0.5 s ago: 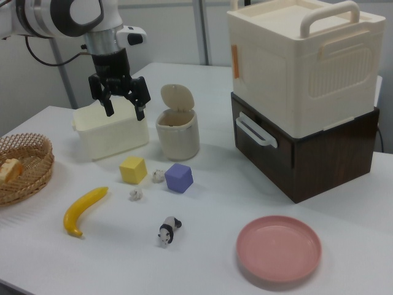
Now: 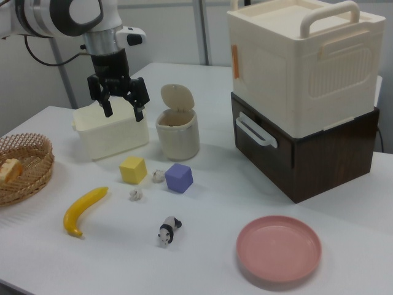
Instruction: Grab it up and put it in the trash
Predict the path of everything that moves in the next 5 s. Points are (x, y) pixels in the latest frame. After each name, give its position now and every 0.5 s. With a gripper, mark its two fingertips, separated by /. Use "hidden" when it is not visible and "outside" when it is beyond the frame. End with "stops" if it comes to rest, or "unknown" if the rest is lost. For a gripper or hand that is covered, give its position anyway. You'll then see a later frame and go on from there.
crumpled white paper ball: (136, 194) (136, 194) (136, 194) (136, 194) (136, 194) (136, 194) (136, 194) (136, 194) (136, 194) (136, 188) (137, 181)
gripper: (140, 120)/(112, 116) (140, 120)/(112, 116) (139, 120)/(111, 116) (137, 120)/(109, 117) (135, 120)/(107, 117) (132, 127)/(105, 122) (137, 146)/(111, 140) (139, 175)/(115, 170) (147, 188)/(126, 185) (143, 195)/(136, 194) (145, 174)/(138, 173)

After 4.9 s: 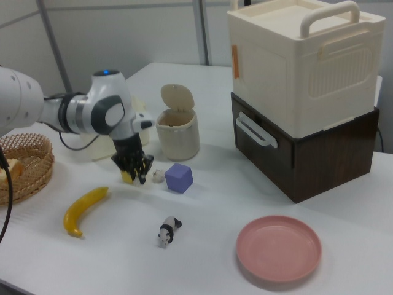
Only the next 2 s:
gripper: (143, 183)/(137, 183) (155, 139)/(148, 138) (174, 117)/(166, 117) (182, 113)/(162, 112) (182, 108)/(159, 108)

